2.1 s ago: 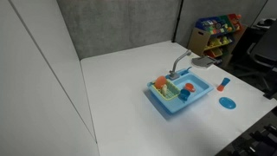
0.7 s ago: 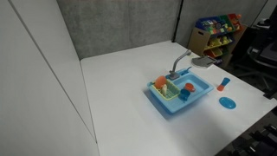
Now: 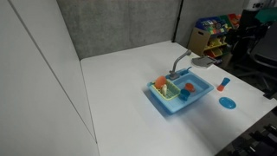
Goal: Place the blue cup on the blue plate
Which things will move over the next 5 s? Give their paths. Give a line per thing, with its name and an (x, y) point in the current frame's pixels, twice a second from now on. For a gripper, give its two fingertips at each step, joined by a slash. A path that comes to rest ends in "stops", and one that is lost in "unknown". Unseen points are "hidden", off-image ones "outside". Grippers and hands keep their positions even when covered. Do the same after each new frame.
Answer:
gripper: (250, 49)/(231, 52) (240, 54)/(223, 55) (238, 61)/(222, 61) (237, 63)/(221, 63) (237, 63)/(221, 63) (239, 66)/(223, 66) (239, 72)/(224, 71) (237, 76)/(223, 74) (235, 79)/(221, 77) (233, 79)/(219, 78) (230, 79)/(216, 78)

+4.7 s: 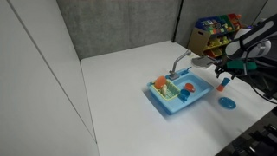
blue cup: (226, 81) (226, 81) (226, 81) (226, 81) (226, 81) (224, 81) (225, 77) (226, 75) (231, 80) (236, 88) (235, 93)
gripper: (232, 79)/(218, 78) (229, 79)/(215, 78) (227, 79)/(214, 78) (227, 80)/(214, 79) (225, 81)/(214, 80) (222, 81)/(219, 81) (224, 77)/(223, 77) (223, 73)/(223, 73) (230, 80)/(229, 80) (236, 89)/(235, 89) (235, 94)/(235, 94)

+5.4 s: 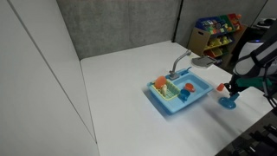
gripper: (232, 96)/(231, 96) (230, 97)/(229, 97) (230, 99)/(229, 99) (229, 99)/(228, 99) (229, 100)/(228, 100) (235, 98)/(225, 98) (238, 92)/(223, 92) (238, 87)/(223, 88) (238, 81)/(224, 83) (243, 75)/(229, 78) (249, 67)/(235, 71)

